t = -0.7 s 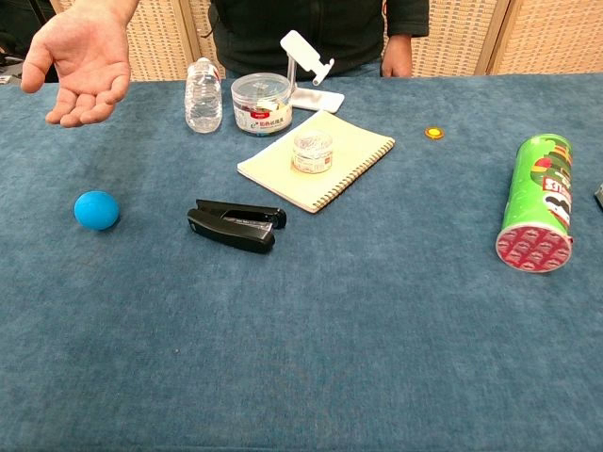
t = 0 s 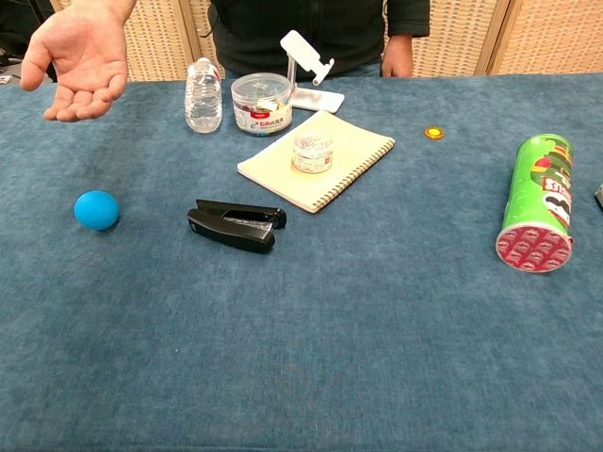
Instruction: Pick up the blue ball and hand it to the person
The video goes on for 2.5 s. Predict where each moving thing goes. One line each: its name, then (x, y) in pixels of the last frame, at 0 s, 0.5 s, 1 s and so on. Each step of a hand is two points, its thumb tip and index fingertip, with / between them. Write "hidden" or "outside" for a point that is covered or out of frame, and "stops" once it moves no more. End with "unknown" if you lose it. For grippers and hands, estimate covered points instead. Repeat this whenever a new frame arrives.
blue ball: (96, 210) (96, 210) (90, 209) (52, 169) (24, 90) (54, 57)
robot hand: outside (65, 232)/(94, 163) (71, 231)/(90, 176) (77, 230)/(87, 189) outside (54, 89)/(52, 35)
human hand on the left: (27, 88)/(48, 117) (39, 95)/(58, 122) (41, 95)/(60, 121) (39, 90)/(57, 116) (31, 82)/(48, 111) (24, 76)/(40, 107)

